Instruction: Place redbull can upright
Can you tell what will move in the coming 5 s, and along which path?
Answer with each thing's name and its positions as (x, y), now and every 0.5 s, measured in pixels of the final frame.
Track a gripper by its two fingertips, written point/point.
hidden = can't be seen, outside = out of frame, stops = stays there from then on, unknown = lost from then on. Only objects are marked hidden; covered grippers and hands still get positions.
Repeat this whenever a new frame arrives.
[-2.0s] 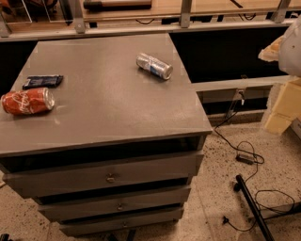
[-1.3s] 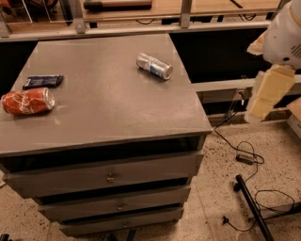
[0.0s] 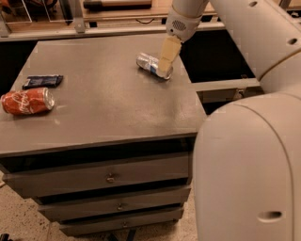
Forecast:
silver and blue Red Bull can: (154, 66) (154, 66) (154, 66) (154, 66) (154, 66) (154, 66) (155, 65) (157, 61) (164, 51) (168, 47) (164, 43)
robot gripper with yellow fingers: (161, 75)/(177, 45) (147, 73)/(172, 44) (137, 74)/(169, 47) (133, 73)/(164, 48) (129, 73)/(158, 49) (135, 72)/(151, 56) (138, 69)/(149, 58) (140, 65)/(150, 54) (145, 54)/(155, 41) (147, 50)/(158, 38) (143, 42)/(154, 30)

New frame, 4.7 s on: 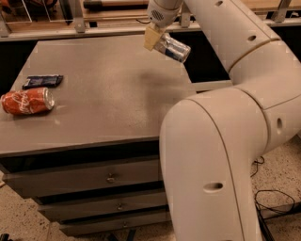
silver and blue Red Bull can: (169, 46) (162, 41) (155, 36) (150, 33) (148, 36) (142, 40) (143, 45) (144, 54) (146, 68) (147, 75) (145, 76)
robot gripper with yellow fingers: (148, 49)/(159, 36) (140, 38)/(151, 27) (134, 26)/(143, 15) (131, 18)/(137, 7) (130, 20)/(135, 8) (126, 24)/(129, 11) (129, 30)/(132, 16) (134, 42)/(135, 27) (136, 58)/(138, 42) (137, 66)/(139, 50) (135, 66)/(137, 51)

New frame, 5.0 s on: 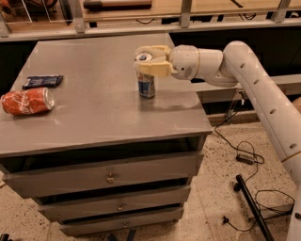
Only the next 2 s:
robot gripper with yellow fingers: (135, 66)/(137, 51) (138, 77)/(139, 46) (141, 81)/(143, 42) (146, 80)/(149, 36) (153, 71)/(159, 28)

